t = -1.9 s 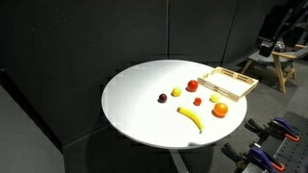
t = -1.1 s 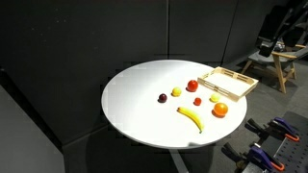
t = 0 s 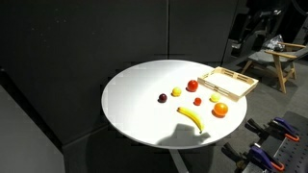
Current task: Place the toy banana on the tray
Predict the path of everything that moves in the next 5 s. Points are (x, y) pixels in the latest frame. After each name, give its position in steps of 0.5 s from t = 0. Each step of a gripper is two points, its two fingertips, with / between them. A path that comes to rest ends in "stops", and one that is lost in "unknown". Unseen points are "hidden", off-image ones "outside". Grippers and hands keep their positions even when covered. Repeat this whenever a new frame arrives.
gripper: (256, 51)/(237, 57) (238, 59)/(225, 65) (221, 67)/(208, 72) (216, 73)/(204, 79) (215, 80)/(203, 87) (215, 86)/(202, 93) (215, 87)/(202, 93) (215, 90)/(202, 96) (210, 98)/(198, 105) (207, 102)/(196, 109) (204, 106)/(193, 114)

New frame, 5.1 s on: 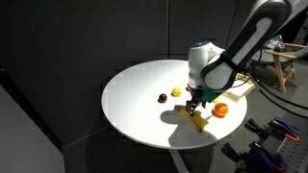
yellow toy banana: (193, 117) (194, 117) (196, 116) (199, 115) (198, 108) (196, 94) (202, 84) (209, 77) (217, 73) (221, 71) (222, 71)
gripper: (203, 107)/(192, 115) (202, 108)/(191, 116) (199, 110)/(193, 115) (201, 112)/(196, 116) (200, 104)/(195, 108) (199, 93)/(194, 96) (205, 82)/(199, 84) (213, 76)/(206, 77) (222, 74)/(215, 74) (226, 72)/(219, 72) (226, 71)/(219, 72)

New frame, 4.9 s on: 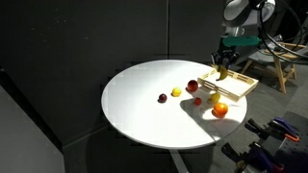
yellow toy banana: (222, 71) (222, 71) (222, 71) (221, 70) (221, 66) (220, 62) (223, 60) (225, 63) (227, 67) (229, 72) (232, 78)
gripper: (226, 71)/(219, 72) (226, 71)/(219, 72) (226, 71)/(219, 72) (226, 72)/(219, 72) (225, 67)/(218, 67) (224, 63)/(218, 63) (227, 61)/(221, 61) (229, 63)/(222, 62) (231, 68)/(225, 68) (234, 71)/(227, 71) (234, 71)/(227, 71)

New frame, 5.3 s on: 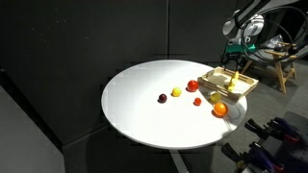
yellow toy banana: (233, 81) (242, 86) stops
gripper: (236, 71)/(226, 70) (238, 68)/(223, 68) (234, 65)/(220, 65) (233, 62)/(218, 64) (238, 60)/(223, 62) (243, 60)/(228, 62) (239, 63)/(225, 66) (233, 62)/(220, 65) (232, 58)/(219, 61) (236, 55)/(222, 58) (237, 54)/(223, 58)

